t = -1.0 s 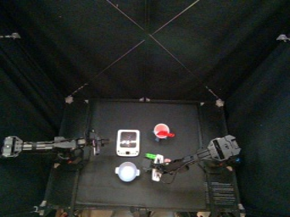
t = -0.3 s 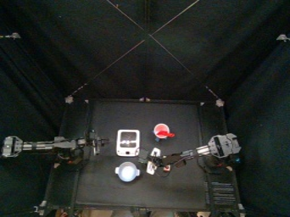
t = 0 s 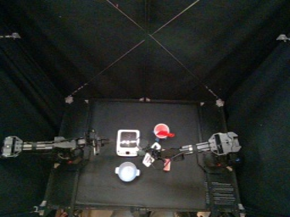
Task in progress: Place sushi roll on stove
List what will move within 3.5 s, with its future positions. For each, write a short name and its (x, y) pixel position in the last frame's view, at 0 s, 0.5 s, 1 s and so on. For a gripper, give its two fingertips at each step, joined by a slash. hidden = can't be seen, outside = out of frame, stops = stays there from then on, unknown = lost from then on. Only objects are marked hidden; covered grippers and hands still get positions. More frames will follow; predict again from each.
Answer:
robot's right gripper: (141, 159)/(145, 152) (136, 146)/(143, 142) (132, 139)/(139, 138) (130, 136)/(136, 136) (129, 136)/(136, 136) (129, 136)/(136, 137) stops

